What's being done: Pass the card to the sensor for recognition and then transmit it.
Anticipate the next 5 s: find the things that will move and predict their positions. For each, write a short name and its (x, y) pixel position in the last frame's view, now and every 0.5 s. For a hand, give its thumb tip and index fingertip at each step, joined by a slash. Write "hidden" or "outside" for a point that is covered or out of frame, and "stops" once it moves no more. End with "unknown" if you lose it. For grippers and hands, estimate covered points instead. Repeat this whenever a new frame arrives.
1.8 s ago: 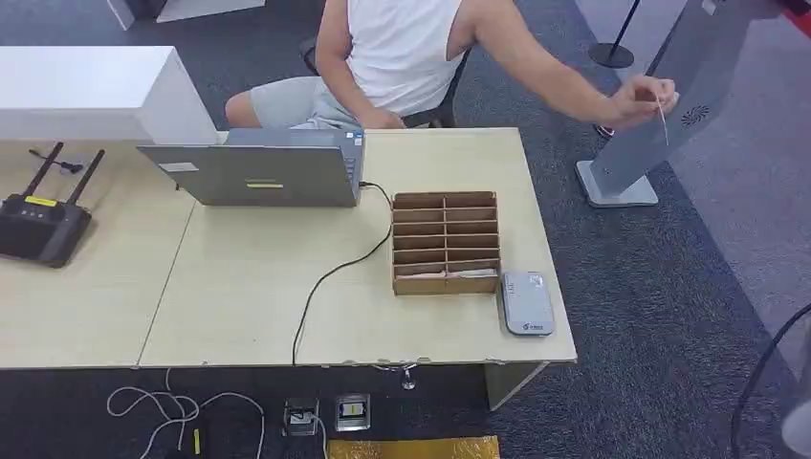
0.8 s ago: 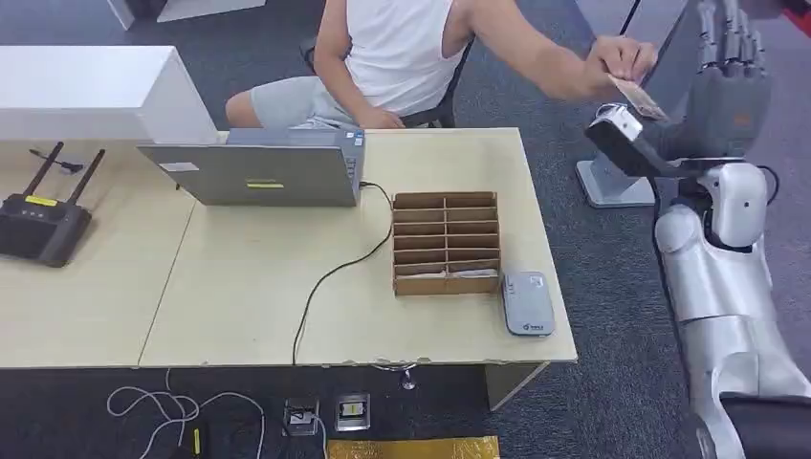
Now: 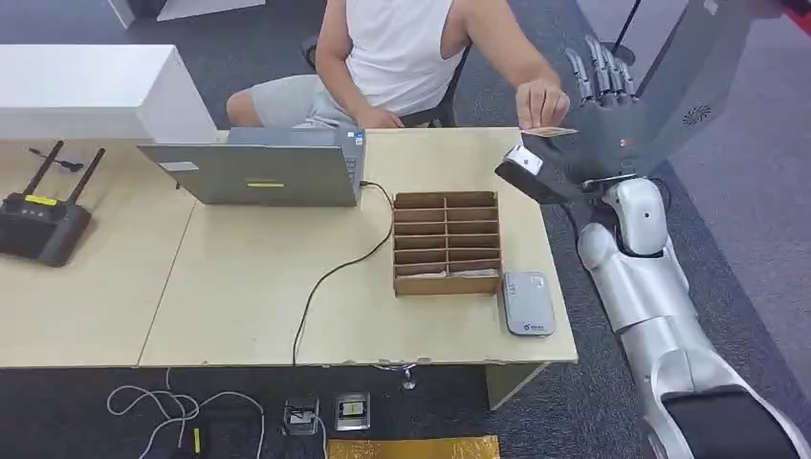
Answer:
printed ID card: (549, 131) (542, 129) (535, 139) (529, 148) (567, 212) (584, 246) (570, 263) (558, 271) hidden hidden hidden
robot hand: (527, 138)/(570, 51) (527, 129)/(531, 117) (523, 141)/(523, 129) (519, 152)/(515, 142) (560, 217)/(561, 203) (579, 252)/(584, 238) (565, 268)/(564, 256) (547, 280)/(542, 270) (534, 294)/(529, 285) (529, 298)/(524, 289) (533, 282)/(528, 274)
human hand on the right: (526, 124)/(537, 124) (525, 123)/(537, 122) (503, 127)/(513, 132) (481, 131)/(488, 142) (478, 175)/(483, 187) (465, 182)/(469, 192) stops

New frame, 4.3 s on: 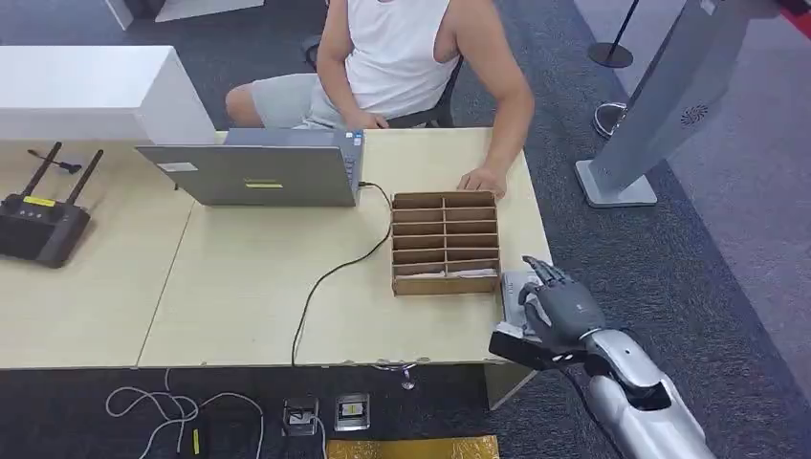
printed ID card: hidden hidden hidden (548, 209) (555, 82) hidden hidden (413, 166) (407, 170) stops
robot hand: (527, 304)/(522, 295) (532, 289)/(526, 280) (536, 273)/(530, 264) (543, 213)/(536, 204) (553, 86)/(545, 76) (508, 66)/(502, 56) (509, 86)/(498, 39) (522, 76)/(558, 3) (495, 130)/(537, 37) (490, 190)/(520, 96) (479, 248)/(493, 165)
human hand on the right: (461, 183)/(465, 193) (461, 183)/(465, 193) (460, 183)/(465, 193) (484, 149)/(491, 160) (544, 63)/(558, 79) (507, 67)/(520, 55) (497, 93)/(489, 99) (424, 164)/(428, 171) (424, 165)/(422, 174) stops
human hand on the left: (388, 126)/(378, 133) (387, 126)/(377, 133) (387, 126)/(377, 133) (387, 126)/(377, 133) (388, 126)/(378, 133) (388, 126)/(378, 133) (388, 123)/(378, 131) (398, 0)/(413, 0) (402, 15)/(411, 3) (399, 17)/(407, 5) (394, 16)/(403, 4)

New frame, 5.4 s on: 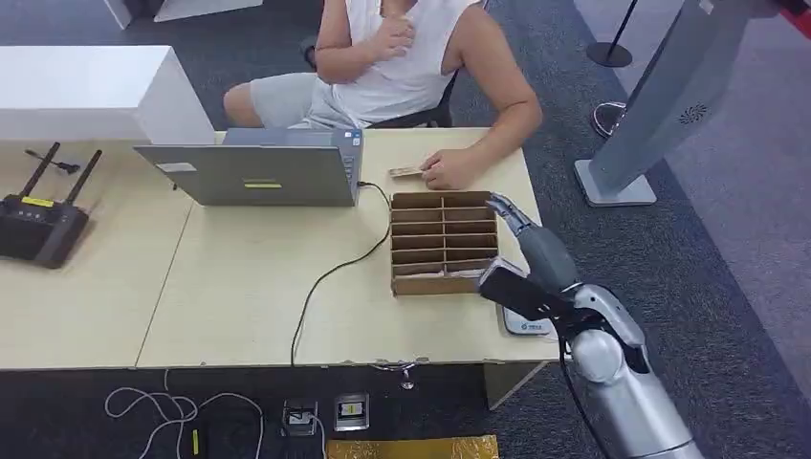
robot hand: (484, 273)/(488, 203) (483, 285)/(501, 219) (479, 299)/(494, 223) (475, 299)/(486, 224) (472, 298)/(477, 224) (470, 301)/(471, 228) (465, 305)/(465, 233) (463, 308)/(462, 239) (467, 310)/(469, 244) (474, 291)/(476, 255) (476, 283)/(478, 260)
human hand on the left: (400, 19)/(414, 29) (423, 126)/(413, 134) stops

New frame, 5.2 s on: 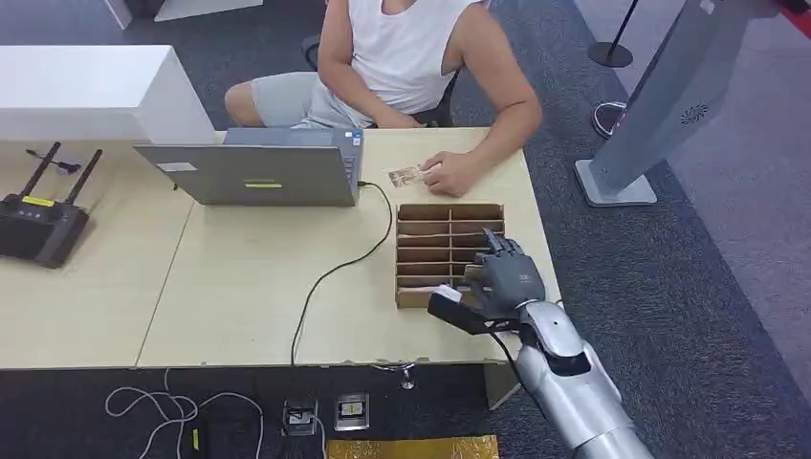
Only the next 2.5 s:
tan key card: (480, 274) (478, 264) (497, 206) (513, 147) (511, 102) (492, 132)
robot hand: (475, 284)/(478, 260) (473, 268)/(475, 250) (492, 212)/(494, 196) (508, 154)/(509, 139) (506, 109)/(508, 87) (489, 137)/(495, 80)
human hand on the right: (421, 167)/(423, 179) (421, 167)/(423, 179) (443, 151)/(444, 168) (469, 134)/(472, 146) (497, 121)/(513, 101) (479, 137)/(493, 134)

